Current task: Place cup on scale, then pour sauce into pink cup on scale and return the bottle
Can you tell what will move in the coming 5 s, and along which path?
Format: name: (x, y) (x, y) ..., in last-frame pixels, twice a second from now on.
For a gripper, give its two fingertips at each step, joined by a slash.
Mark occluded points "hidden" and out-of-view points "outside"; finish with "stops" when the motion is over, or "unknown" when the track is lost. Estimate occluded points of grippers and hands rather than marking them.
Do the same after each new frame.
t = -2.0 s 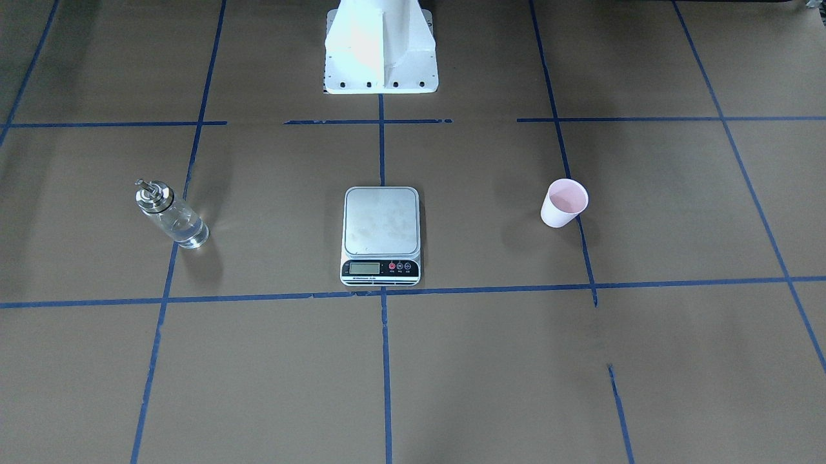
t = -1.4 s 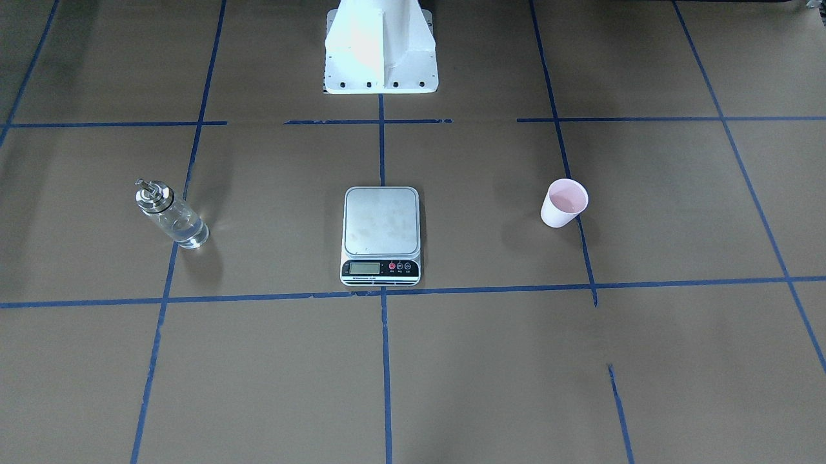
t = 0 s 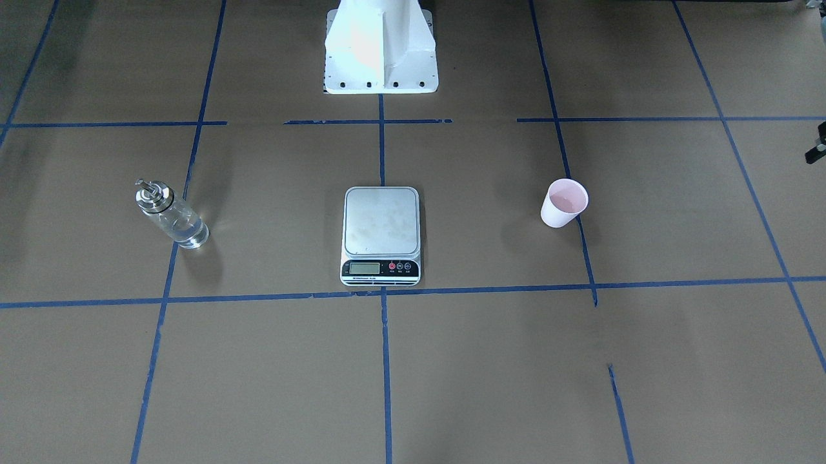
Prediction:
pink cup: (563, 204) (563, 204) (563, 204) (563, 204) (563, 204) (563, 204) (562, 203) (530, 193) (498, 183) (459, 182) (405, 199)
robot's left gripper: outside/(810, 161) (716, 169)/(670, 154) (644, 179)/(598, 167) (617, 200)/(573, 191) (612, 206)/(573, 199) (604, 207)/(574, 201) (599, 207)/(572, 201) (578, 200)/(577, 200) (549, 186)/(548, 186) (479, 178)/(477, 178) (428, 194)/(426, 194)

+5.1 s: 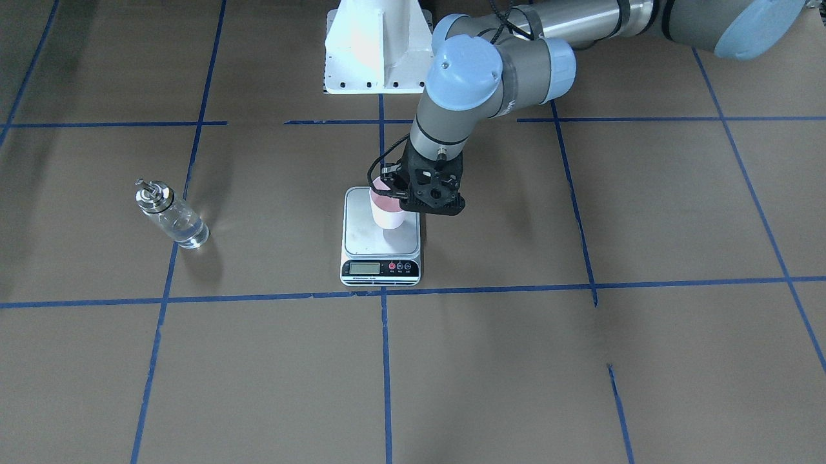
robot's left gripper: (417, 199)/(416, 199) (406, 204)/(404, 204) (406, 204)/(402, 204) (419, 198)/(395, 195) (477, 184)/(448, 178) (502, 190)/(471, 184) (505, 193)/(474, 187) (550, 208)/(517, 200) (656, 231)/(616, 219) (730, 251)/(686, 237) (749, 255)/(704, 240)
robot's right gripper: outside outside outside outside (27, 193)/outside (103, 163)/(66, 184) (172, 144)/(132, 165) (206, 156)/(166, 171) (198, 174)/(153, 186) (191, 187)/(145, 196) (197, 199)/(150, 207)

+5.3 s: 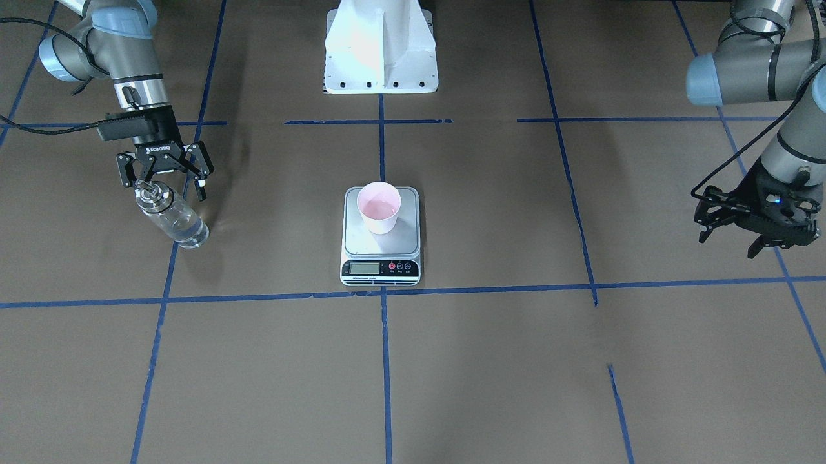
clear glass bottle with metal spout: (174, 217) (174, 217) (174, 217) (174, 217) (174, 217) (174, 217) (175, 216) (177, 215) (181, 210) (210, 205) (242, 200)
robot's right gripper: (202, 202)/(155, 209) (207, 211)/(160, 217) (209, 215)/(161, 221) (209, 219)/(161, 224) (210, 223)/(162, 229) (208, 225)/(159, 230) (206, 226)/(158, 231) (200, 229)/(166, 233) (203, 225)/(168, 230) (233, 233)/(195, 235) (264, 226)/(226, 224)

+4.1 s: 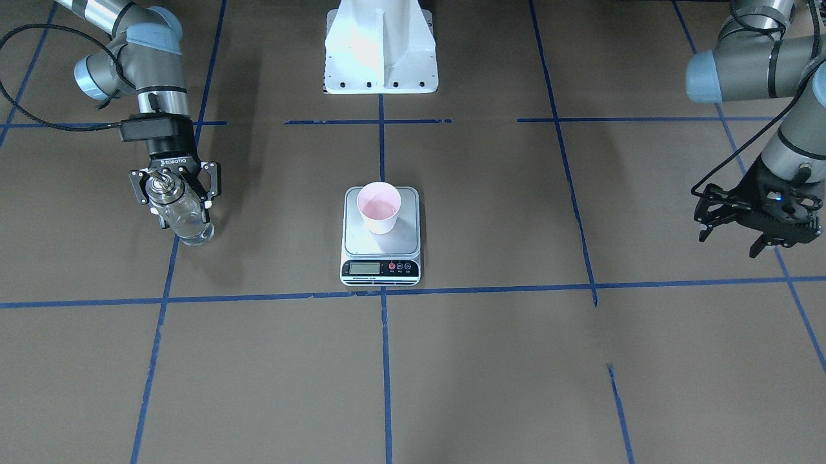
clear glass bottle with metal spout: (182, 209) (214, 204) (247, 199) (269, 195) (285, 191) (298, 187) (293, 190) (305, 194) (301, 197) (296, 199) (292, 201)
robot's right gripper: (205, 225)/(169, 230) (238, 234)/(200, 235) (267, 223)/(229, 222) (299, 207)/(262, 207) (311, 206)/(275, 204) (311, 204)/(277, 201) (299, 204)/(270, 200) (306, 207)/(284, 205) (298, 212)/(278, 210) (288, 213)/(273, 212) (282, 213)/(272, 213)

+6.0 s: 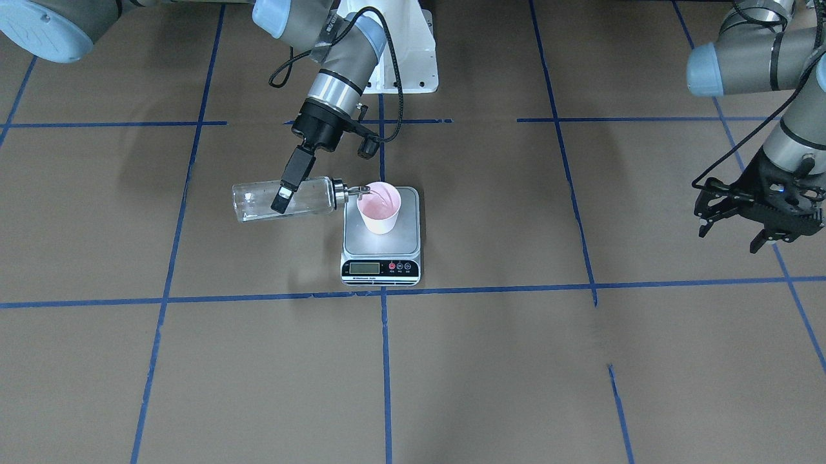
clear glass bottle with metal spout: (292, 198) (291, 198) (290, 198) (289, 197) (289, 198) (291, 199) (293, 201) (287, 202) (273, 201) (259, 200) (222, 202)
robot's right gripper: (281, 210)/(278, 211) (277, 210)/(278, 212) (275, 208)/(277, 211) (275, 208)/(277, 211) (276, 209)/(277, 211) (280, 212)/(276, 212) (291, 216)/(278, 216) (288, 212)/(267, 213) (289, 211)/(256, 212) (282, 215)/(242, 216) (247, 217)/(208, 218)

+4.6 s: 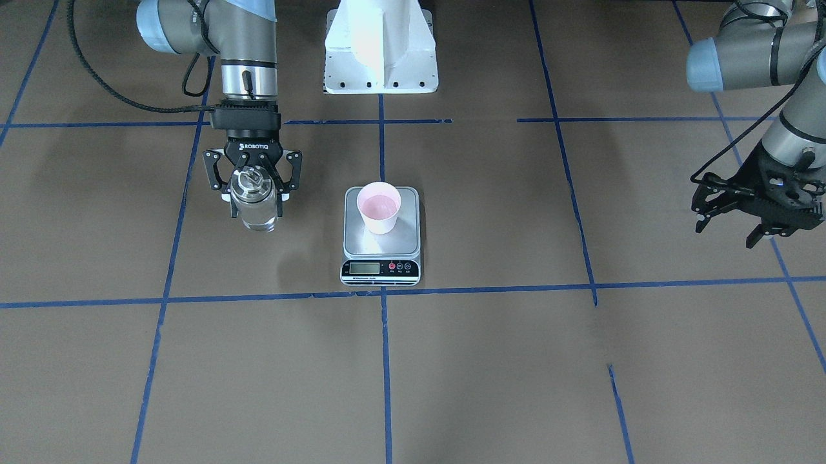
clear glass bottle with metal spout: (256, 200) (213, 202) (190, 206) (170, 210) (167, 214) stops
robot's right gripper: (279, 216)/(239, 217) (239, 219)/(200, 219) (207, 227)/(170, 225) (195, 230)/(159, 228) (192, 233)/(157, 230) (186, 238)/(152, 236) (186, 239)/(152, 238) (186, 239)/(153, 238) (187, 239)/(153, 238) (188, 239)/(154, 237) (197, 233)/(149, 231)

